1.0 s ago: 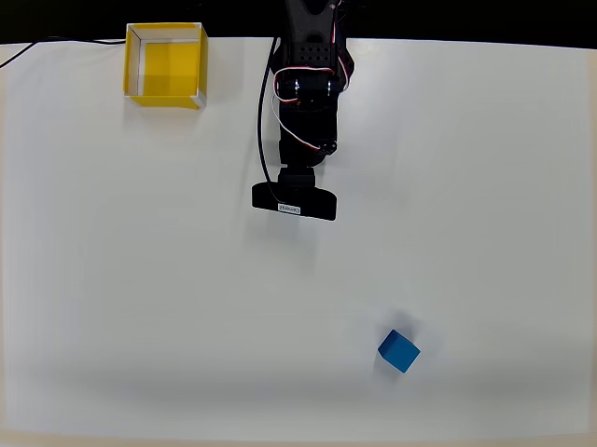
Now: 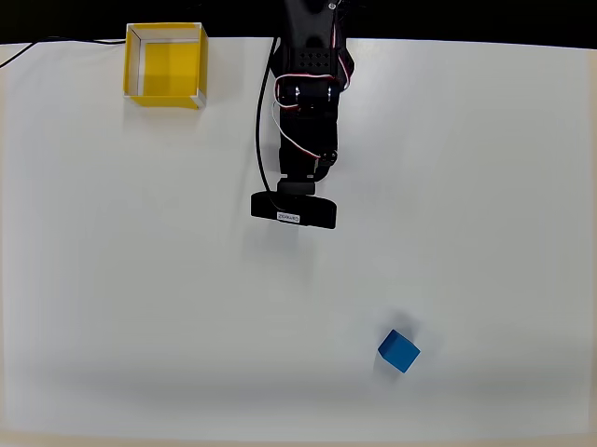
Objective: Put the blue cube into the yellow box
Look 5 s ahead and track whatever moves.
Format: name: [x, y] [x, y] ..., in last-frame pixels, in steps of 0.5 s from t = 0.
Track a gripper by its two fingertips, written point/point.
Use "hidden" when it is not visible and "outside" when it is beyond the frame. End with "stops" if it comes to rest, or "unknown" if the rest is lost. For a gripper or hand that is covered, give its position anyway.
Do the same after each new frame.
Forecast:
blue cube: [399, 351] [399, 351] [399, 351] [399, 351] [399, 351] [399, 351] [399, 351] [398, 353] [371, 356] [280, 340] [153, 210]
gripper: [303, 181]/[309, 181] [289, 243]/[308, 245] [291, 300]/[334, 304] [322, 350]/[380, 350] [360, 367]/[419, 359] [377, 371]/[434, 359] [385, 374]/[434, 362] [387, 372]/[411, 365] [363, 374]/[387, 369] [270, 360]/[298, 365] [150, 214]/[167, 235]

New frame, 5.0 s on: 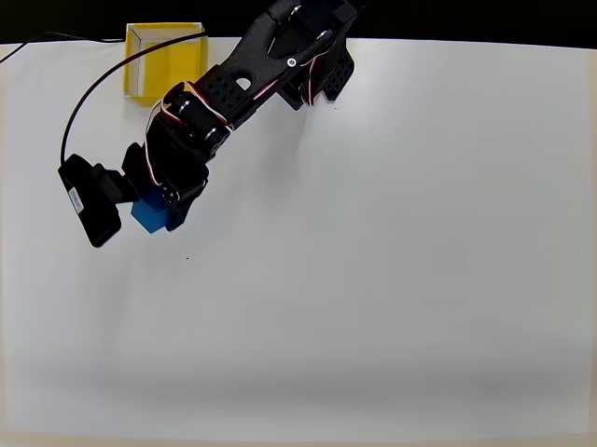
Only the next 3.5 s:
blue cube: [153, 210] [136, 100] [149, 65] [156, 64] [162, 69] stops
gripper: [150, 214]/[167, 235] [141, 85]/[144, 112] [151, 52]/[149, 76] [165, 58]/[161, 81] [175, 54]/[168, 95] [190, 38]/[190, 73] [188, 109]/[188, 109] [276, 199]/[276, 199]

